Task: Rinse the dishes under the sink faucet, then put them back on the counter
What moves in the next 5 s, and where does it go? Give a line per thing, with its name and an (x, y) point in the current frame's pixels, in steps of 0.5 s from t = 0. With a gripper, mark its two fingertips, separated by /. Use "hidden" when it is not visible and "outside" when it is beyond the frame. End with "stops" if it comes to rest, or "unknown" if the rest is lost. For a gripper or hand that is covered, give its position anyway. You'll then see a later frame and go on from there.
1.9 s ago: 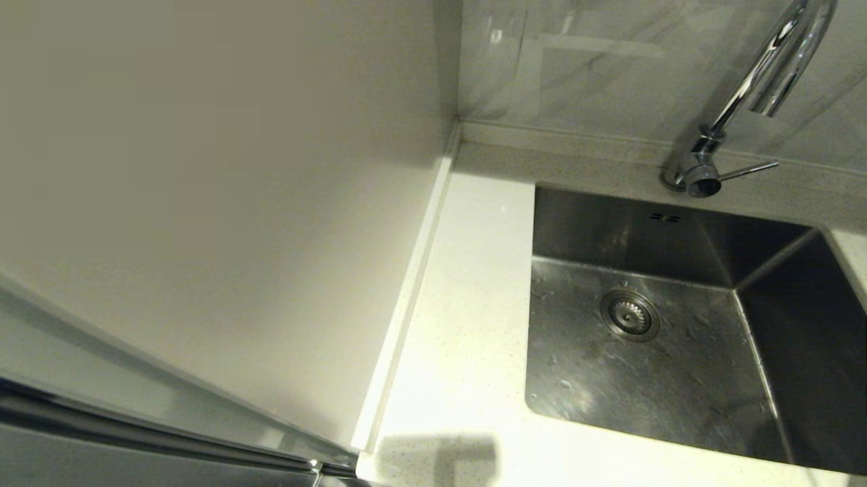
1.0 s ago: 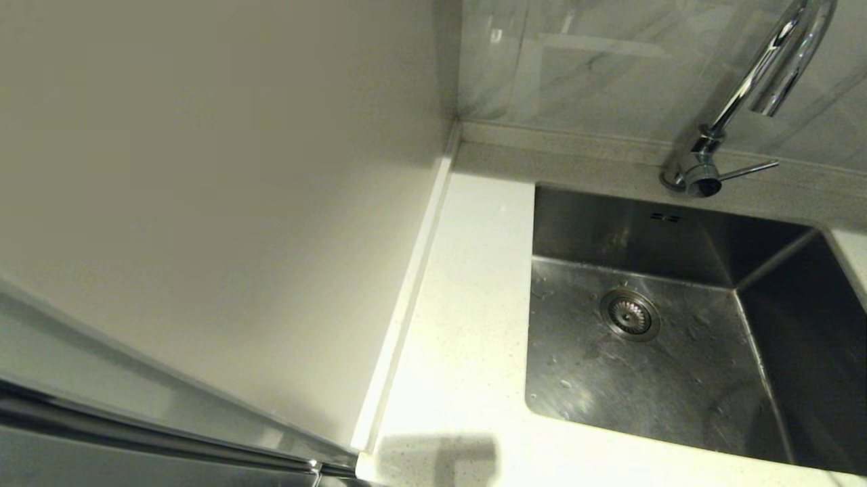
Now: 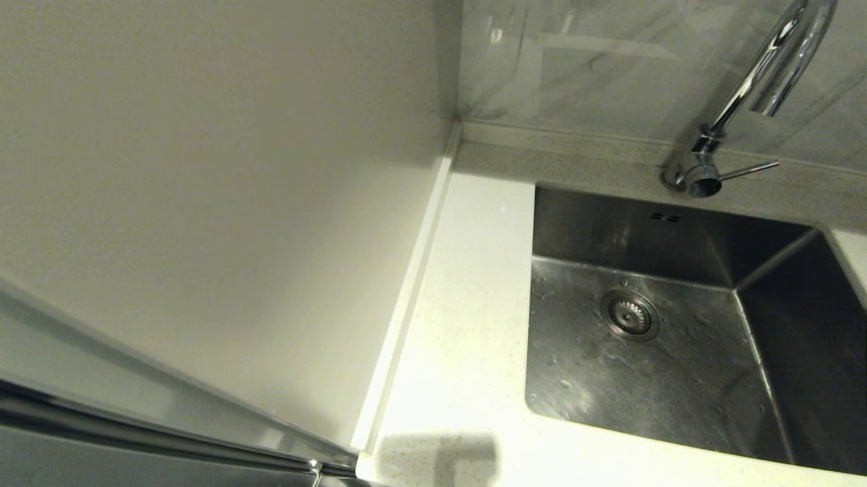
light blue bowl: hidden hidden hidden (846, 335) (794, 345) (752, 337) (733, 330) (727, 325) stops
robot's right gripper: outside outside outside (824, 348)/(825, 347) (765, 364)/(766, 363) (718, 346)/(719, 346) (702, 338)/(703, 338) (697, 345)/(698, 344) (686, 348)/(711, 336) (691, 332)/(728, 315) (770, 309)/(830, 284)

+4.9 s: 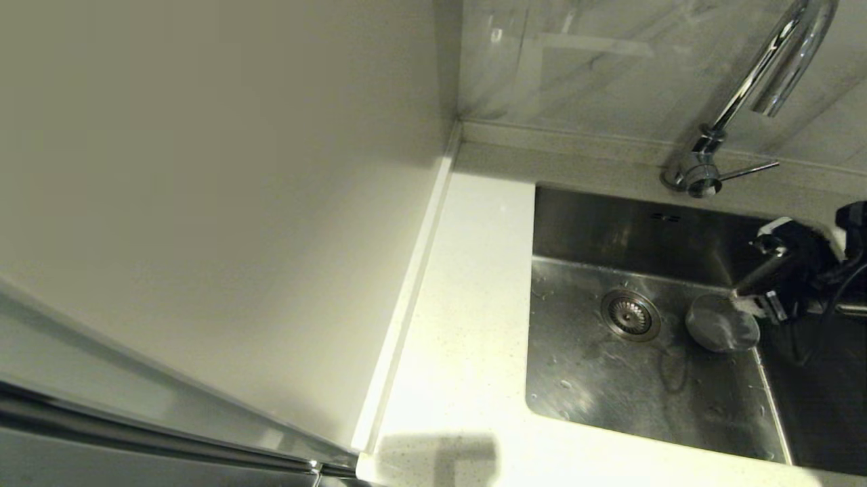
robot's right gripper: (736, 309)/(787, 286) outside outside outside outside outside outside outside outside outside outside

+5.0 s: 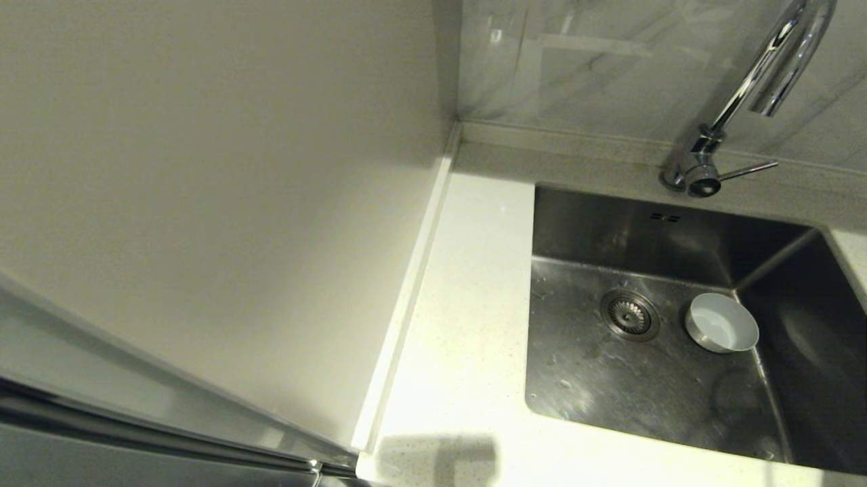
light blue bowl: (722, 322) (722, 322) (722, 322) (722, 322) (722, 322) (722, 322) (721, 321) (711, 310) (705, 300) stops
pink bowl: hidden hidden (840, 367) (802, 386) (781, 380) (765, 385) (756, 387) (751, 371) (749, 360) stops
robot's right gripper: outside outside (807, 379)/(809, 378) (773, 401)/(775, 401) (751, 396)/(753, 396) (734, 399)/(735, 399) (725, 400)/(726, 400) (714, 384)/(715, 384) (713, 388)/(714, 388) stops

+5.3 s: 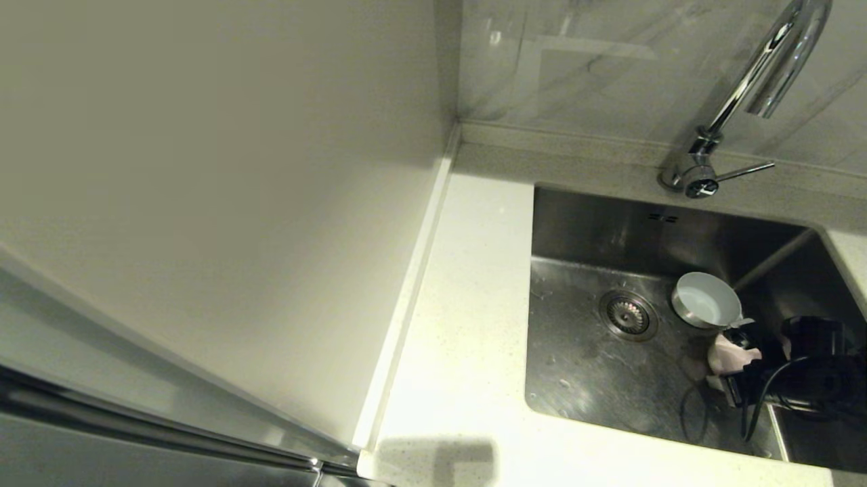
robot's right gripper: (705, 394)/(726, 389) (700, 384)/(736, 375) (704, 366)/(747, 354) (713, 341)/(761, 327) (741, 293)/(799, 276) (824, 294)/outside outside outside outside outside outside

